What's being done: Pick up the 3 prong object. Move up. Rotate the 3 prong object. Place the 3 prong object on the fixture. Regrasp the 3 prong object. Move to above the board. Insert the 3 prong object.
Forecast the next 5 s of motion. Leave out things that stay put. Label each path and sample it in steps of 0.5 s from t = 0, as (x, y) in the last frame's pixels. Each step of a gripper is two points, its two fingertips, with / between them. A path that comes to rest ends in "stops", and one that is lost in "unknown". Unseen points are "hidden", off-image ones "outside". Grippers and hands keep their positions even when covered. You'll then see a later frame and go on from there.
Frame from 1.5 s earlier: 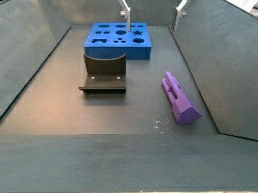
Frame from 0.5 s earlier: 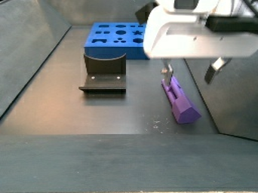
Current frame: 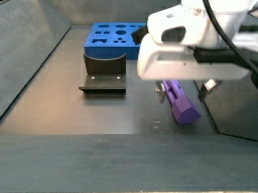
purple three-prong object: (181, 101) (180, 101) (179, 100) (180, 101) (182, 103) (185, 94) (179, 76) (167, 52) (168, 51) (172, 51) (176, 52)
gripper: (164, 101)/(198, 100) (165, 111)/(198, 109) (171, 115)/(191, 114) (175, 116)/(190, 116) (177, 117)/(192, 116) (179, 109)/(194, 109) (171, 89)/(187, 89) (159, 62)/(174, 62) (159, 61)/(174, 64) (160, 60)/(174, 65) (161, 59)/(172, 66)

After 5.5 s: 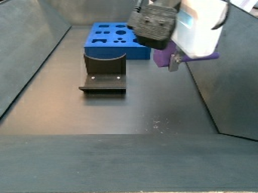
purple three-prong object: (181, 53) (187, 56) (190, 60) (190, 64) (185, 66) (179, 67) (174, 74) (171, 88) (168, 98) (167, 101) (167, 101)
gripper: (163, 58)/(170, 67) (166, 58)/(167, 67) (168, 58)/(165, 66) (170, 59)/(162, 65) (172, 60)/(160, 64) (174, 62)/(159, 63) (174, 64)/(159, 64) (171, 81)/(157, 81) (173, 93)/(149, 93) (177, 83)/(147, 83) (182, 65)/(149, 65)

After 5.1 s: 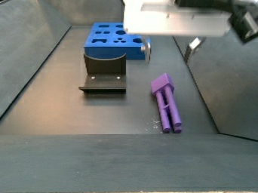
gripper: (183, 61)/(150, 61) (181, 60)/(152, 66) (176, 58)/(155, 69) (172, 56)/(161, 72) (166, 54)/(167, 73) (161, 54)/(173, 74) (156, 55)/(179, 72) (152, 57)/(182, 70) (150, 60)/(184, 67) (150, 62)/(184, 64) (150, 70)/(182, 71)

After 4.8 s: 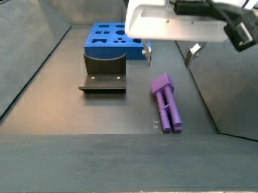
purple three-prong object: (167, 101) (167, 101) (167, 100) (168, 95) (172, 80) (178, 58) (176, 41) (160, 36) (139, 38) (125, 38) (107, 25)
gripper: (150, 65)/(183, 66) (149, 79)/(180, 80) (147, 92)/(176, 93) (155, 87)/(169, 87) (157, 74)/(171, 74) (160, 56)/(175, 57) (164, 32)/(182, 34) (148, 35)/(163, 37) (132, 38)/(146, 39) (119, 38)/(133, 39) (101, 15)/(115, 17)

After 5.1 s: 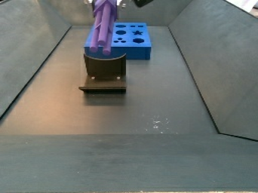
purple three-prong object: (104, 22) (106, 24) (107, 26) (107, 43) (106, 61) (106, 61) (106, 59) stops
gripper: (98, 15)/(113, 16) (98, 12)/(113, 13) (99, 11)/(113, 11) (100, 24)/(114, 24) (101, 43)/(113, 44) (100, 44)/(113, 44) (91, 37)/(120, 38) (86, 12)/(119, 14) outside outside outside

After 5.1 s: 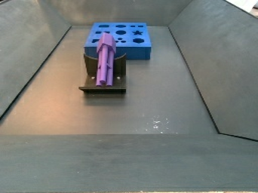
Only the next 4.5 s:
purple three-prong object: (106, 58) (106, 58) (106, 58) (106, 58) (106, 58) (106, 58) (106, 58) (105, 58) (105, 58) (102, 34)
gripper: outside outside outside outside outside (86, 1)/outside (90, 29)/(121, 26) (92, 46)/(120, 44) (100, 54)/(112, 53) (96, 31)/(109, 30)

